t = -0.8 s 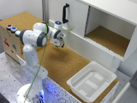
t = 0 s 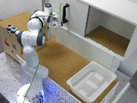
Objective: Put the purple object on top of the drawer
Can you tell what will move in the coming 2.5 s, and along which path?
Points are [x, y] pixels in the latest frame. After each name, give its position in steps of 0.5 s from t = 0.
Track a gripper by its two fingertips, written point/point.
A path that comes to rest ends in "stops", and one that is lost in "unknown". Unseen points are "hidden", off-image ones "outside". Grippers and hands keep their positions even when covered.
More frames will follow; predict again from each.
gripper: [51, 25]/[49, 24] [45, 21]/[42, 20] [39, 20]/[37, 20] [39, 21]/[37, 20] [41, 19]/[37, 18] [44, 17]/[37, 17]

